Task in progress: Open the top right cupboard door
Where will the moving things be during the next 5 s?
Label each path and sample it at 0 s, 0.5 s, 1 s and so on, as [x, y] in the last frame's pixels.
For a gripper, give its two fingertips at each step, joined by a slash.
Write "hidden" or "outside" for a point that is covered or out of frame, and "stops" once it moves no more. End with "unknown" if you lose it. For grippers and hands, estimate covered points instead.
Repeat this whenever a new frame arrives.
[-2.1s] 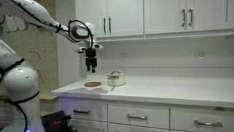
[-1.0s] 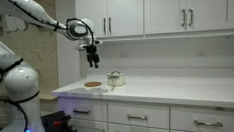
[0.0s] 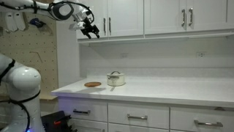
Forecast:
gripper: [99, 38]/[91, 39] [95, 29]/[87, 30] [97, 25]/[89, 27] [101, 23]/[93, 26] [107, 20]/[100, 23] [110, 21]/[104, 24] [114, 21]/[108, 24] [116, 21]/[110, 23] [114, 22]/[111, 23] [113, 23]/[113, 23] [113, 22]/[113, 22]

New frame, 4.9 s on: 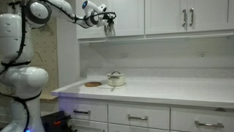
gripper: [113, 22]/[113, 22] [113, 22]/[113, 22] [112, 21]/[112, 21] [112, 21]/[112, 21] [112, 21]/[112, 21] [112, 20]/[112, 20] [113, 19]/[113, 19] [114, 17]/[114, 17] [116, 15]/[116, 15] [117, 14]/[117, 14] [118, 13]/[118, 13]

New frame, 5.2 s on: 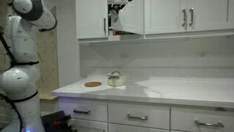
white cupboard door: [127, 16] [128, 16] [129, 16] [133, 15] [136, 14] [136, 14] [135, 14] [131, 15] [129, 16] stops
gripper: [118, 13]/[118, 13] [120, 12]/[119, 12] [120, 12]/[120, 12] [135, 7]/[129, 7] [147, 3]/[136, 5] outside/[138, 1] outside [123, 4]/[120, 10] [119, 13]/[116, 18] [115, 15]/[112, 20] [109, 9]/[106, 16]

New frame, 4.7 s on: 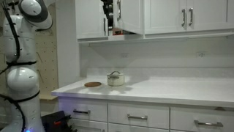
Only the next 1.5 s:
gripper: [112, 13]/[109, 19] [108, 7]/[105, 15] stops

